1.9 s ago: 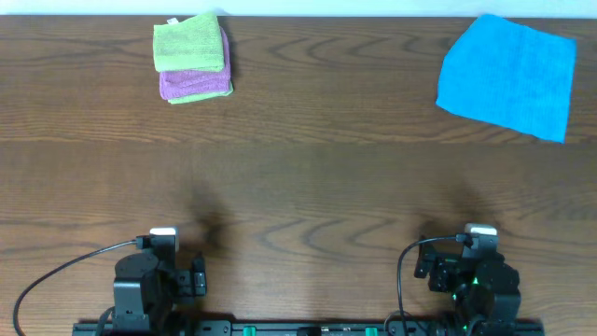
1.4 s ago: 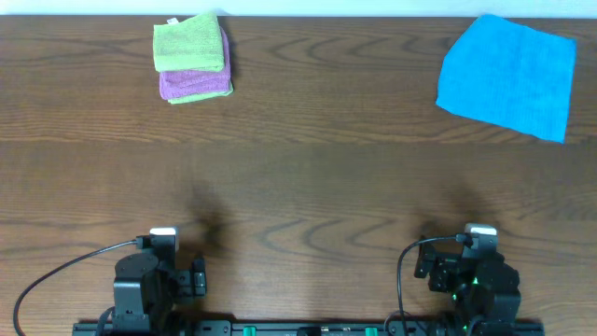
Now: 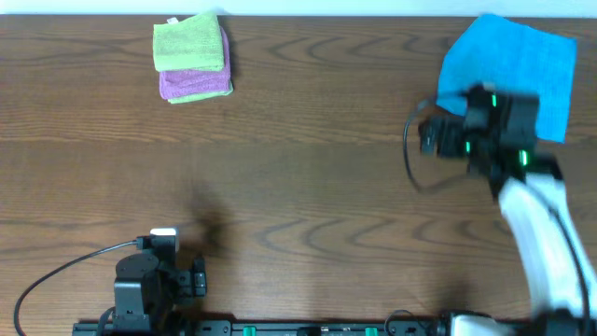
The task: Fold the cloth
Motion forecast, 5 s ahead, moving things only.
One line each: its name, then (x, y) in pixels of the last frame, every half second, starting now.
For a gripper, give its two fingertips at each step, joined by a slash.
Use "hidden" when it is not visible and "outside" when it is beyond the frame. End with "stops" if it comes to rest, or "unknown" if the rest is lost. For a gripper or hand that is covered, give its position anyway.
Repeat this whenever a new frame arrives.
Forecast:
blue cloth: (510, 78) (510, 78) (510, 78) (508, 78) (493, 82) (450, 104) (428, 131) (415, 150) (412, 157) stops
robot's right gripper: (422, 119)/(467, 120) (431, 98)/(471, 79) (436, 95)/(459, 78) (447, 102)/(455, 96) (433, 100)/(433, 100) (404, 128)/(404, 128) (384, 165)/(384, 165) (378, 194)/(378, 194) (420, 204)/(420, 204) (448, 196)/(448, 196) (379, 181)/(379, 181)

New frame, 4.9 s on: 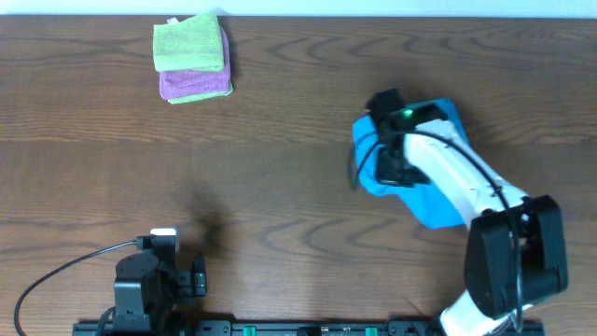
blue cloth: (416, 161) (403, 165) stops
robot's left gripper: (154, 255)/(201, 256) (154, 255)/(201, 256) (154, 255)/(201, 256) (153, 251)/(200, 252) (188, 229)/(222, 220) (253, 231)/(289, 226) (301, 233)/(340, 228) (314, 225)/(351, 214) (332, 218)/(367, 207) (334, 226)/(360, 219) (335, 227)/(352, 222)
robot's right gripper: (397, 181)/(397, 181) (322, 209)/(363, 200) (318, 194)/(364, 180) (345, 201)/(394, 175) (364, 215)/(416, 198) (422, 187)/(474, 193) (434, 189)/(470, 198) (461, 181)/(490, 200) (470, 181)/(498, 203) (465, 188)/(493, 212) (461, 205)/(489, 230)

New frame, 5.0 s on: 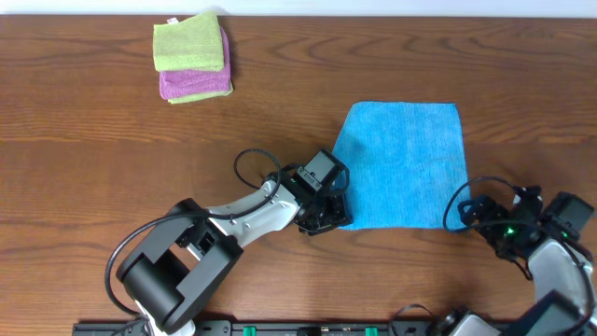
blue cloth: (400, 166) (400, 166) (400, 166) (406, 172) (405, 172) (403, 173) (398, 173) (390, 166) (389, 162) stops
robot's left gripper: (335, 227)/(352, 222) (336, 227)/(349, 223) (336, 227)/(351, 222) (341, 226)/(342, 225) (349, 221)/(350, 221) (339, 212)/(340, 212) (338, 194)/(339, 193) (319, 182)/(326, 178) (307, 222)/(337, 209) (317, 233)/(344, 222) (332, 227)/(346, 221)
robot's right gripper: (461, 205)/(489, 230) (455, 196)/(477, 214) (456, 213)/(465, 222) (464, 222)/(464, 222) (464, 222)/(464, 222) (452, 230)/(452, 230) (441, 211)/(441, 211) (435, 176)/(435, 176) (438, 171)/(438, 171) (440, 168)/(440, 168) (442, 167)/(442, 167)

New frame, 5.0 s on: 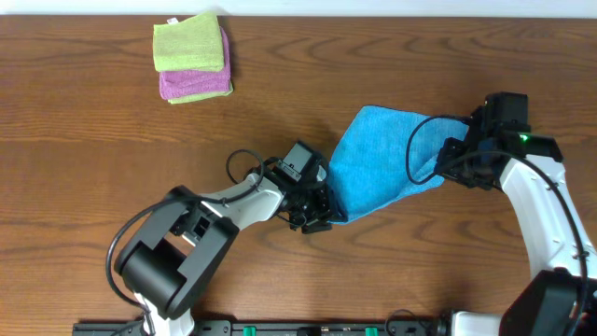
blue cloth: (390, 160) (390, 160) (388, 155) (384, 140) (370, 130) (391, 125) (419, 111) (372, 91) (371, 125) (382, 126) (396, 150)
robot's left gripper: (332, 227)/(346, 221) (335, 224)/(337, 223) (330, 220)/(331, 220) (312, 172)/(313, 172) (283, 118)/(283, 117) (259, 91)/(259, 90) (264, 126)/(275, 114) (284, 140)/(294, 127) (293, 163)/(305, 147) (337, 191)/(352, 179) (333, 187)/(348, 176)
robot's right gripper: (442, 167)/(442, 167) (442, 166)/(442, 166) (441, 168)/(441, 168) (441, 136)/(441, 136) (435, 105)/(435, 105) (428, 86)/(428, 86) (407, 77)/(407, 77) (403, 27)/(403, 27) (392, 110)/(392, 110) (401, 86)/(401, 86) (440, 138)/(440, 138)

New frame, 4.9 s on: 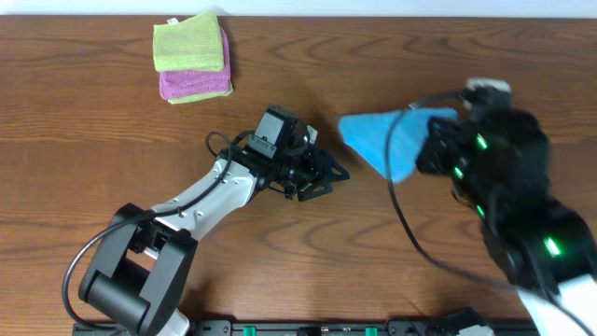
blue cloth: (395, 138) (402, 196) (396, 187) (398, 171) stops
robot's left gripper: (334, 188)/(349, 177) (327, 182)/(341, 172) (291, 166)/(307, 154) (315, 182)/(332, 170) (369, 214)/(394, 206) (401, 224)/(428, 206) (407, 224)/(425, 198) (405, 221)/(417, 193) (415, 201)/(415, 200) (416, 203)/(418, 199) (417, 206)/(420, 199)
robot's right gripper: (433, 125)/(433, 125) (434, 175)/(434, 175) (391, 115)/(399, 118) (375, 118)/(424, 123) (480, 123)/(528, 141) (471, 122)/(515, 137) stops

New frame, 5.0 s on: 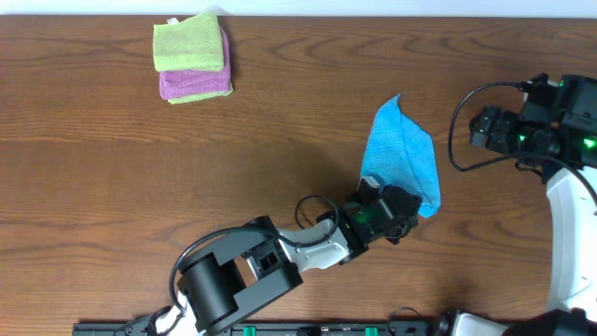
blue cloth: (400, 167) (403, 168) (403, 168) (404, 164) (389, 160) (361, 143) (358, 146) (358, 146) (358, 145) (357, 140) (351, 115)
robot's left gripper: (417, 206)/(420, 199) (424, 209)/(430, 195) (418, 204)/(419, 203) (409, 169)/(410, 169) (375, 155)/(375, 154) (336, 118)/(336, 117) (331, 120)/(331, 119) (331, 120)/(331, 119) (331, 120)/(331, 119) (332, 115)/(332, 115) (303, 85)/(303, 84)
robot's right gripper: (471, 122)/(513, 135) (471, 122)/(513, 135) (471, 122)/(513, 135) (471, 122)/(512, 135) (471, 122)/(512, 135) (446, 116)/(485, 122) (400, 95)/(426, 103) (401, 95)/(411, 120) (394, 98)/(396, 117) (393, 88)/(393, 88) (411, 43)/(411, 43)

